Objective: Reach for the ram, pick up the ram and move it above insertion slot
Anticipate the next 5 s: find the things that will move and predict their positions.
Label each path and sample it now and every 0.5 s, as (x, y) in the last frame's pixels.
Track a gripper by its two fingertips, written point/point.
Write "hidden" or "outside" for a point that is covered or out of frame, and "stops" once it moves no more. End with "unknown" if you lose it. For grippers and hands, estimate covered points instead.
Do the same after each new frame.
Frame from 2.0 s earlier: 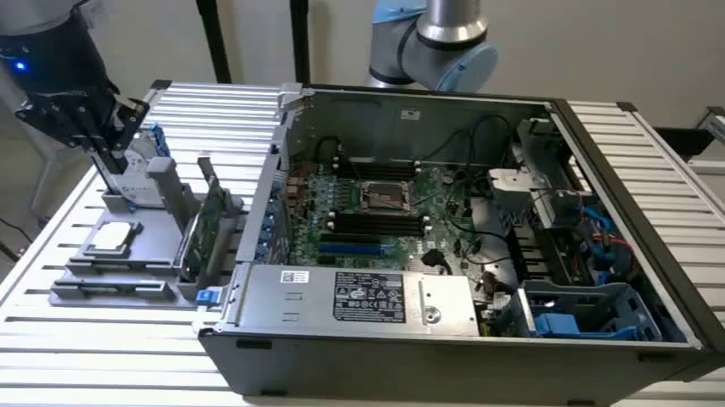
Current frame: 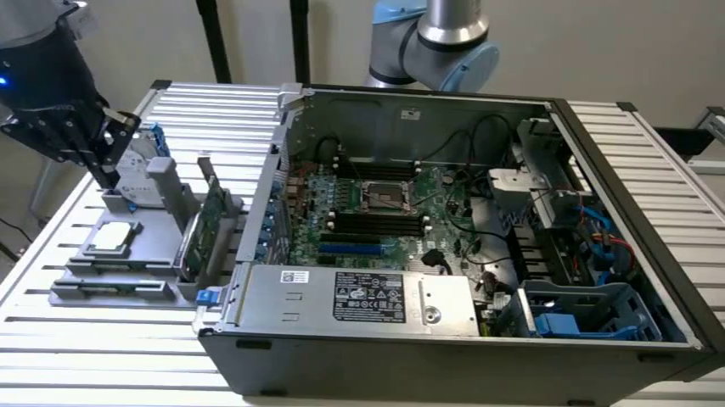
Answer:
black robot gripper: (108, 188)/(114, 185) (96, 202)/(103, 200) (83, 214)/(90, 212) (75, 221)/(82, 219) (69, 225)/(76, 223) stops

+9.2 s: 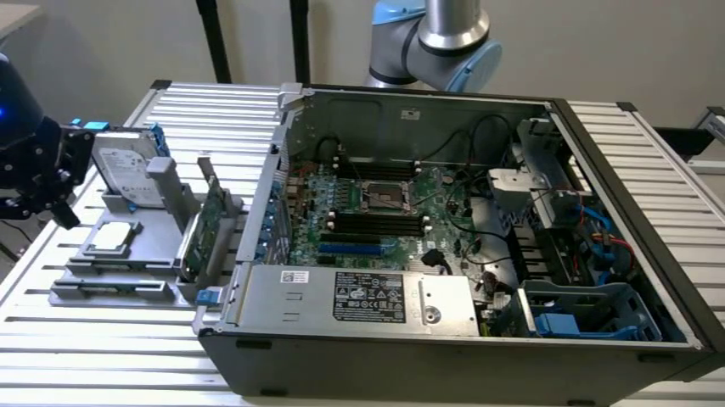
black robot gripper: (69, 227)/(77, 224) (70, 229)/(79, 225) (71, 230)/(81, 225) (72, 232)/(82, 226) (73, 233)/(84, 227) (75, 236)/(86, 227) (77, 239)/(89, 227) (80, 243)/(92, 227) (82, 246)/(94, 226) (85, 251)/(97, 229) (89, 255)/(100, 234)

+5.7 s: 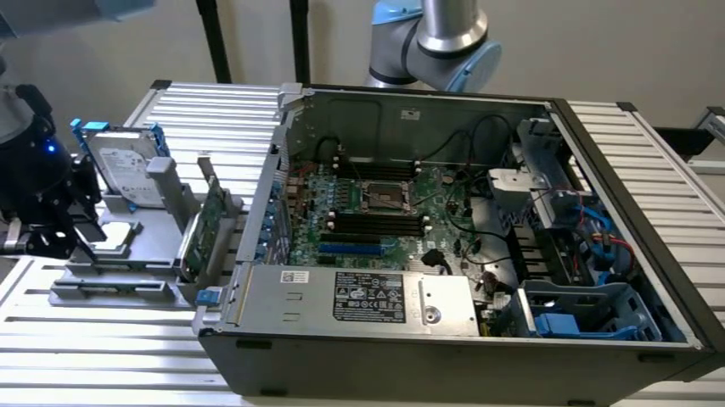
black robot gripper: (95, 262)/(105, 240) (97, 267)/(109, 245) (101, 271)/(112, 250) (104, 276)/(115, 255) (108, 280)/(118, 260) (111, 285)/(121, 265) (114, 290)/(123, 269) (117, 294)/(126, 272) stops

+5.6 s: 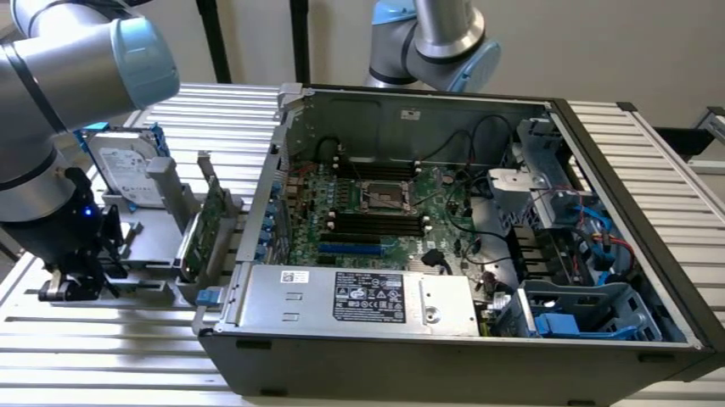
green RAM stick: (110, 287) (110, 287) (110, 287) (110, 287) (110, 287) (110, 287) (107, 284) (102, 279) (93, 270) (86, 260) (85, 250)
black robot gripper: (118, 296)/(127, 276) (118, 294)/(126, 278) (119, 292)/(125, 280) (120, 290)/(124, 282) (120, 288)/(123, 284) (120, 288)/(123, 284) (118, 285)/(121, 281) (113, 280)/(117, 276) (106, 271)/(109, 266) (99, 261)/(102, 257) (97, 252)/(101, 247)

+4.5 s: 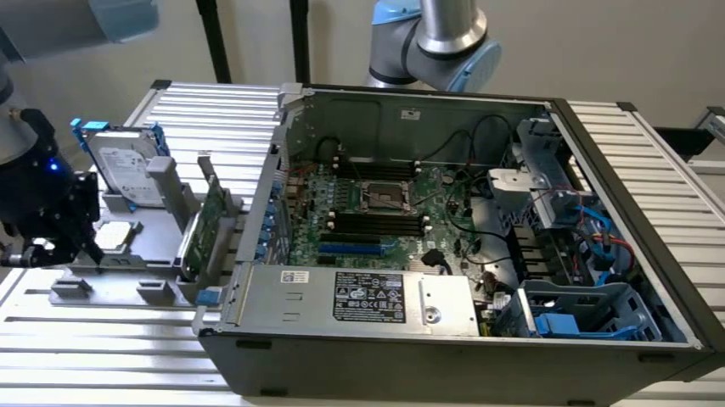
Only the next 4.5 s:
green RAM stick: (86, 260) (85, 250) (88, 239) (98, 224) (110, 211) (120, 197) (132, 185) (155, 181) (177, 177) (195, 174)
black robot gripper: (99, 261)/(102, 257) (97, 252)/(101, 247) (100, 240)/(104, 236) (110, 226)/(114, 221) (120, 212)/(124, 207) (133, 198)/(136, 193) (147, 186)/(150, 181) (169, 182)/(172, 177) (191, 179)/(193, 174) (208, 176)/(211, 171)

